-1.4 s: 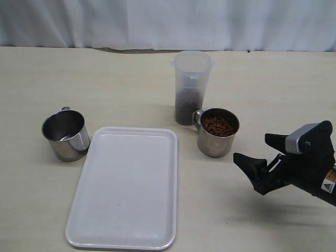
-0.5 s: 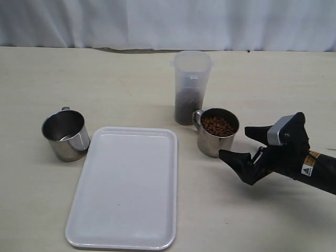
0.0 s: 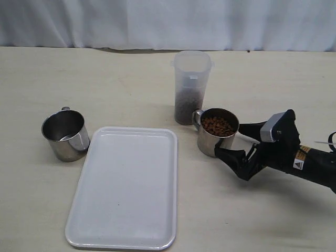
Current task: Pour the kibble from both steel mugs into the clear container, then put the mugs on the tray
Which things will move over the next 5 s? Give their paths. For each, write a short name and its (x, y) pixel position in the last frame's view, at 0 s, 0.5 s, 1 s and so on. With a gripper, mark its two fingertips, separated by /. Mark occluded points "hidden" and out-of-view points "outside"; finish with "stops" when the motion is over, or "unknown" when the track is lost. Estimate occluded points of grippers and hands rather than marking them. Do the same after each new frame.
steel mug: (216, 132) (218, 130) (219, 127) (220, 124) (221, 120) (224, 115) (236, 105) (262, 45) (243, 30) (236, 35) (238, 32)
robot's right gripper: (218, 148)/(235, 130) (213, 146)/(229, 128) (212, 141)/(227, 123) (212, 138)/(228, 120) (204, 127)/(223, 112) (207, 122)/(224, 112) (222, 113)/(241, 100) (245, 64)/(268, 46) (228, 52)/(250, 29) (224, 57)/(245, 34) (229, 45)/(251, 21)

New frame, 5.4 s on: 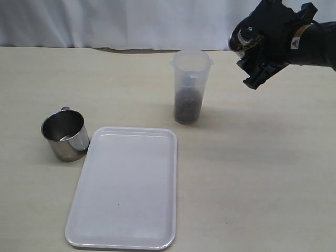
steel mug: (250, 37) (245, 34) (233, 30) (223, 28) (220, 28) (219, 28) (217, 28) (217, 30) (217, 32) (217, 31) (212, 27)
robot's right gripper: (244, 59)/(263, 33) (241, 53)/(259, 25) (226, 52)/(239, 23) (221, 50)/(230, 18) (222, 50)/(227, 19) (220, 51)/(224, 20) (217, 47)/(220, 15) (216, 52)/(217, 21) (218, 50)/(216, 19) (219, 48)/(217, 17) (220, 43)/(218, 11)

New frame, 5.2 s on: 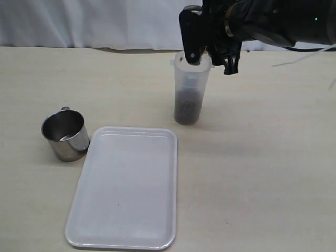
steel mug: (207, 29) (211, 31) (210, 29) (209, 27) (208, 26) (206, 24) (205, 22) (204, 21) stops
robot's right gripper: (211, 44)/(207, 13) (219, 45)/(212, 14) (219, 41)/(211, 10) (219, 38)/(209, 8) (220, 35)/(208, 6) (214, 34)/(200, 5) (215, 30)/(200, 2) (215, 29)/(199, 2) (216, 26)/(199, 0) stops

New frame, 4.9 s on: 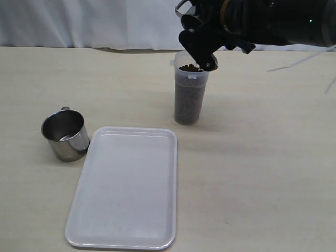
steel mug: (203, 19) (202, 19) (200, 20) (200, 20) (197, 19) (197, 18) (197, 19) (205, 18) (249, 9) (292, 5) (282, 43)
robot's right gripper: (217, 24)/outside (216, 24)/(196, 0) (212, 23)/(190, 1) (213, 21)/(189, 3) (210, 15)/(184, 1) (210, 12)/(183, 0) (210, 9)/outside (210, 14)/(182, 4) (221, 23)/outside (285, 4)/outside (250, 63)/(281, 47)

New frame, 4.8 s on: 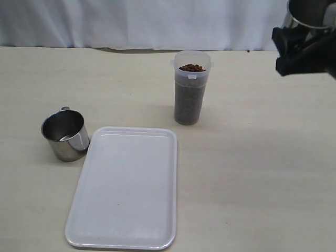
steel mug: (310, 22) (240, 76) (170, 129) (162, 129) (160, 137) (153, 140) stops
robot's right gripper: (279, 31)/(314, 19) (214, 107)/(235, 85) (152, 147)/(161, 123) (145, 149)/(152, 126) (145, 152)/(152, 130) (140, 155)/(147, 132) (139, 153)/(148, 129) (149, 151)/(155, 127) (162, 140)/(168, 119) (173, 128)/(177, 109) (177, 116)/(177, 115)

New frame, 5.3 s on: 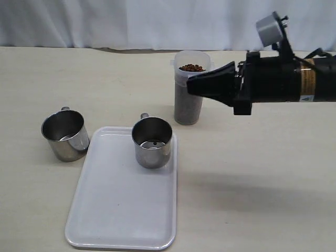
steel mug: (66, 135) (66, 135) (66, 135) (66, 135) (66, 135) (66, 135) (66, 135) (65, 134) (64, 132) (79, 130) (102, 139)
robot's left gripper: outside outside outside outside (39, 158)/(44, 160) (49, 141)/(72, 154) (54, 122)/(76, 139) (59, 120)/(80, 137) (60, 121)/(79, 135) (76, 111)/(90, 130) (103, 124)/(114, 144)
robot's right gripper: (187, 83)/(188, 81) (279, 64)/(282, 63) outside outside outside stops

